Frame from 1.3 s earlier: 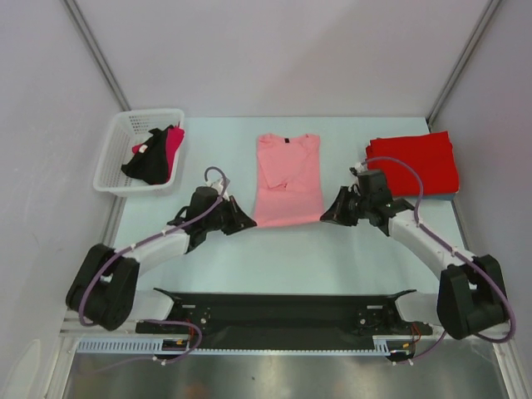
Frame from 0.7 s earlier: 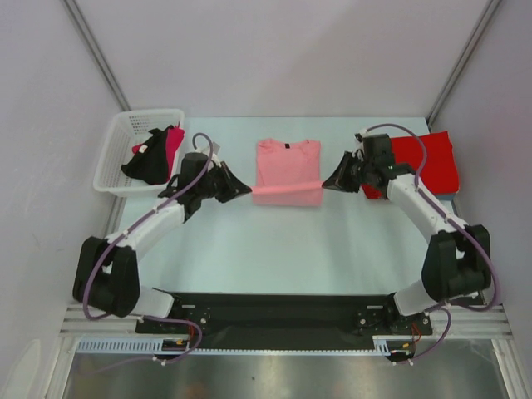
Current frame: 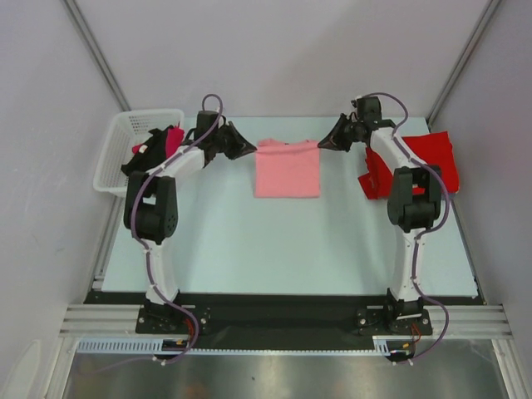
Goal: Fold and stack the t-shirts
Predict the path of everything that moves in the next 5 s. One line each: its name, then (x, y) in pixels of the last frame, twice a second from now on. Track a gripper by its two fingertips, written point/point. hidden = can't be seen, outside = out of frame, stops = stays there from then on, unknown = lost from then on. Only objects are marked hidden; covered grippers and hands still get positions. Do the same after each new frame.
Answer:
pink t-shirt: (288, 169) (288, 165) (288, 165) (289, 164) (289, 164) (309, 154) (369, 144) (418, 159) (424, 166) (419, 161) (417, 159)
robot's left gripper: (255, 149)/(255, 149) (256, 143)/(266, 131) (249, 154)/(260, 144) (257, 147)/(265, 141) (267, 140)/(267, 140) (274, 127)/(274, 127) (332, 125)/(332, 125) (396, 145)/(396, 145) (395, 146)/(395, 146) (380, 127)/(387, 125) (348, 140)/(359, 135)
robot's right gripper: (320, 146)/(320, 146) (316, 135)/(330, 150) (316, 148)/(327, 156) (314, 145)/(321, 149) (313, 145)/(313, 145) (324, 128)/(324, 128) (411, 109)/(411, 109) (478, 137)/(478, 137) (469, 144)/(469, 144) (460, 136)/(460, 136) (436, 115)/(451, 133)

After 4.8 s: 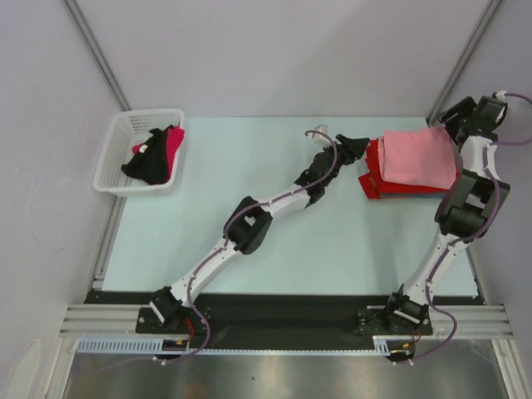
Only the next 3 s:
robot's left gripper: (357, 142)/(367, 138) (346, 131)/(355, 128) (389, 140)/(393, 140) (389, 177)/(391, 177) (375, 176)/(382, 175) (310, 165)/(321, 164) (230, 198)/(246, 198)
robot's right gripper: (440, 117)/(450, 130) (445, 115)/(461, 130) (440, 123)/(440, 123) (420, 131)/(420, 131) (420, 122)/(420, 122) (388, 146)/(388, 146) (329, 188)/(336, 189)

